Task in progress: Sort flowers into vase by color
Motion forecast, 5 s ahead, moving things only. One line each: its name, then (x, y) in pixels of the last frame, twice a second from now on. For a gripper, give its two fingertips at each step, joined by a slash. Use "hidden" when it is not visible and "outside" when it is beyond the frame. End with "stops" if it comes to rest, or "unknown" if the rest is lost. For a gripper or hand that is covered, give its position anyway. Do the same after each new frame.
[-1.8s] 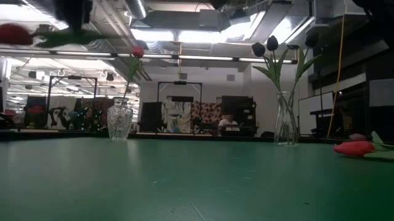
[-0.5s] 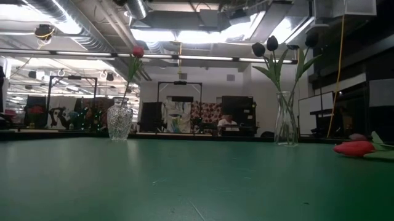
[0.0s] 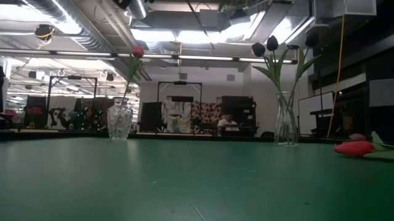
red tulip with green stem: (199, 21) (197, 21) (199, 21) (201, 22) (201, 22) (190, 12) (177, 8) (160, 15) (142, 22) (141, 26) (139, 30)
robot's right gripper: outside outside outside outside outside outside outside outside outside (138, 20)/(138, 20) (137, 26)/(137, 26)

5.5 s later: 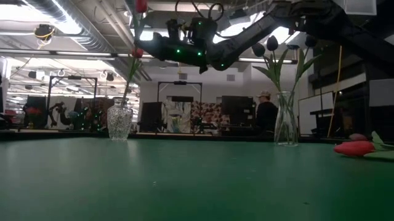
red tulip with green stem: (138, 34) (137, 42) (136, 54) (136, 65) stops
robot's right gripper: (136, 36)/(136, 36) (136, 43)/(137, 44) (135, 47)/(141, 50) (135, 41)/(143, 46) (139, 31)/(148, 36) (153, 10)/(161, 14) (227, 3)/(232, 11) (291, 24)/(292, 33) (383, 70)/(385, 72) outside outside

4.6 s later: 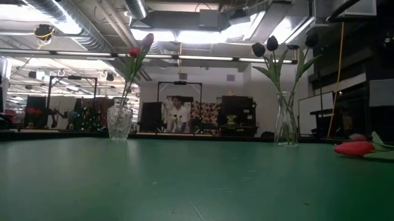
red tulip with green stem: (367, 150) (367, 150) (367, 150) (367, 150) (367, 149) (348, 142) (296, 102) (239, 69) (183, 40) (140, 17) (148, 21)
robot's left gripper: outside outside outside outside outside (100, 2)/outside (100, 2)/outside (100, 2)/outside (105, 0)/outside outside (90, 18)/(93, 13)
robot's right gripper: outside outside outside outside outside outside (346, 118)/(346, 118) (197, 27)/(197, 27) outside (143, 2)/(143, 2) (146, 25)/(146, 25)

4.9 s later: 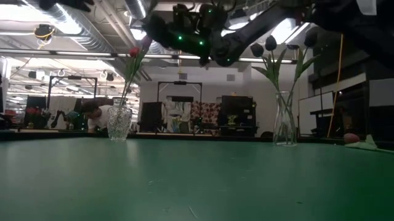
red tulip with green stem: (138, 64) (138, 64) (136, 64) (136, 65) (139, 65) (146, 66) (176, 123) (183, 138) stops
red tulip with green stem: (130, 72) (130, 72) (129, 73) (129, 72) (130, 71) (133, 70) (156, 126) (162, 140) stops
red tulip with green stem: (148, 18) (147, 33) (137, 51) (130, 58) (127, 60) (132, 57) (134, 121) (143, 140) (147, 141) stops
textured crystal vase: (119, 120) (119, 120) (119, 120) (119, 120) (120, 120) (121, 119) (120, 126) stops
robot's left gripper: (91, 12)/(94, 6) (93, 24)/(96, 18) (92, 24)/(96, 19) (92, 24)/(96, 19) (92, 24)/(96, 19) (92, 24)/(96, 19) (91, 25)/(94, 19) (95, 33)/(96, 30) (107, 88)/(103, 89) (136, 82)/(135, 84) (141, 83)/(143, 83)
robot's right gripper: (144, 21)/(144, 21) (142, 39)/(142, 39) (130, 57)/(130, 57) (128, 65)/(133, 68) (133, 79)/(142, 82) (193, 104)/(199, 106) (211, 96)/(214, 95) (214, 50)/(215, 53) outside/(270, 0) outside outside

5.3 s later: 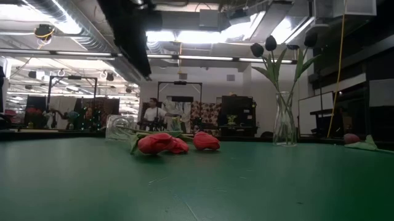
robot's left gripper: (147, 76)/(148, 74) (145, 67)/(151, 63) (120, 80)/(126, 78) (136, 77)/(124, 77) (128, 107)/(111, 109) (134, 109)/(119, 112) (147, 104)/(137, 110) (155, 97)/(144, 106) (164, 93)/(159, 102) (141, 104)/(123, 110) (132, 109)/(112, 112)

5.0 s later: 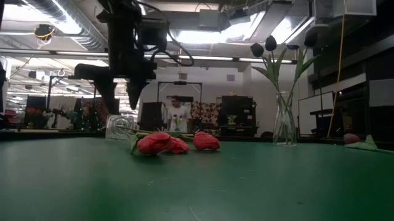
textured crystal vase: (120, 128) (120, 128) (119, 128) (118, 128) (118, 128) (116, 128) (114, 128) stops
robot's left gripper: (132, 109)/(112, 112) (134, 110)/(113, 112) (133, 112)/(111, 113) (124, 123)/(101, 125) (127, 124)/(105, 127) (120, 134)/(100, 136) (117, 138)/(103, 140) (116, 136)/(102, 140) (113, 129)/(102, 133) (105, 112)/(108, 115) (100, 113)/(109, 117)

